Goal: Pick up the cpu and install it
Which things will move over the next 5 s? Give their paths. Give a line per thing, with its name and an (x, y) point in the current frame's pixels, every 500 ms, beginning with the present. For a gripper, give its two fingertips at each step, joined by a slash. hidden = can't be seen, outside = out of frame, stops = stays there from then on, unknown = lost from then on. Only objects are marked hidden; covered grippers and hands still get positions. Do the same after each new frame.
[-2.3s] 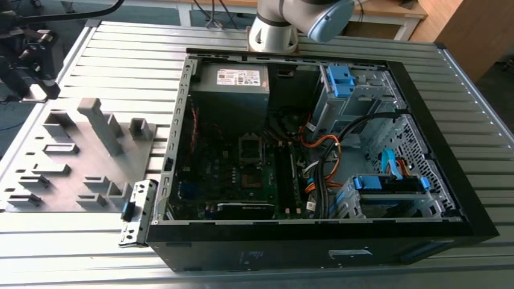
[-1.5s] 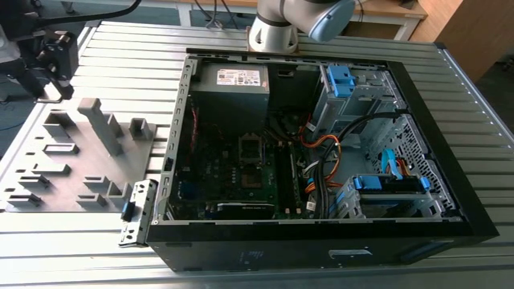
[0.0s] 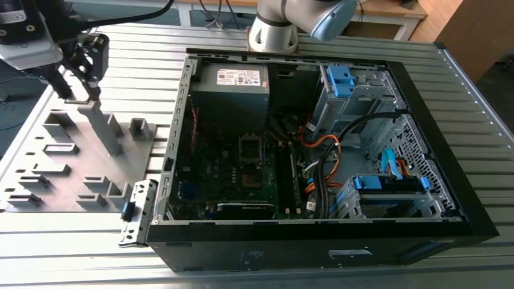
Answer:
square silver CPU chip: (79, 95) (89, 95) (99, 95) (112, 96) (122, 97) (134, 97) (145, 97) (157, 98) (168, 98) (180, 99) (193, 100)
gripper: (98, 96)/(72, 95) (108, 97)/(82, 95) (119, 97)/(93, 95) (130, 97)/(104, 96) (140, 98)/(115, 96) (153, 98)/(128, 96) (164, 99)/(139, 97) (175, 99)/(150, 97) (187, 99)/(162, 98) (198, 100)/(174, 98) (211, 101)/(186, 99)

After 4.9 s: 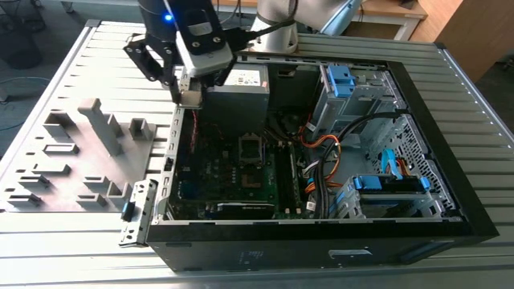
square silver CPU chip: (190, 100) (203, 100) (215, 101) (228, 101) (241, 102) (250, 102) (253, 102) (253, 102) (253, 103) (253, 105) (252, 108)
gripper: (208, 100)/(183, 99) (221, 101)/(196, 99) (233, 102)/(209, 100) (245, 102)/(221, 101) (257, 103)/(233, 101) (265, 103)/(241, 102) (266, 103)/(242, 102) (266, 103)/(242, 102) (266, 104)/(242, 103) (266, 107)/(242, 105) (265, 109)/(242, 108)

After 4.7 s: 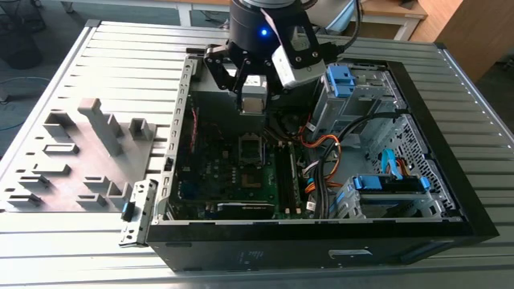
square silver CPU chip: (252, 106) (252, 109) (253, 111) (254, 112) (254, 115) (254, 117) (254, 119) (254, 122) (254, 123) (254, 125) (253, 128)
gripper: (265, 108)/(242, 106) (265, 110)/(242, 109) (266, 112)/(243, 110) (267, 113)/(244, 112) (267, 115)/(244, 113) (267, 117)/(244, 115) (267, 120)/(244, 118) (267, 123)/(244, 121) (267, 125)/(244, 123) (266, 127)/(244, 126) (266, 129)/(244, 128)

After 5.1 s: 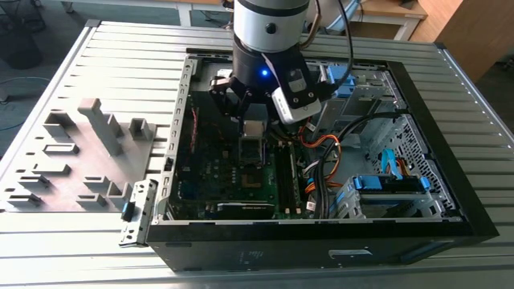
square silver CPU chip: (253, 128) (253, 131) (253, 133) (253, 135) (252, 137) (252, 138) stops
gripper: (266, 130)/(244, 128) (266, 132)/(244, 130) (266, 134)/(244, 132) (265, 135)/(244, 134) (265, 137)/(244, 136) (265, 139)/(244, 138) stops

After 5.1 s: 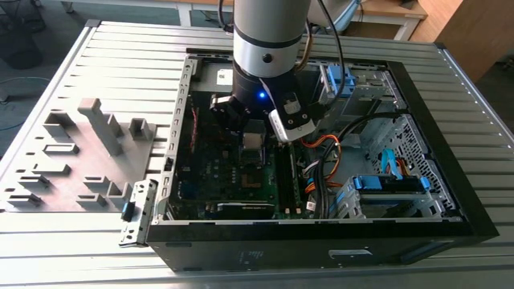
square silver CPU chip: (252, 141) (251, 144) (250, 146) (250, 151) (250, 155) (250, 155) (250, 153) (251, 151) stops
gripper: (264, 142)/(243, 141) (264, 145)/(243, 144) (263, 147)/(242, 146) (262, 152)/(242, 151) (262, 156)/(242, 155) (262, 157)/(242, 156) (263, 154)/(242, 153) stops

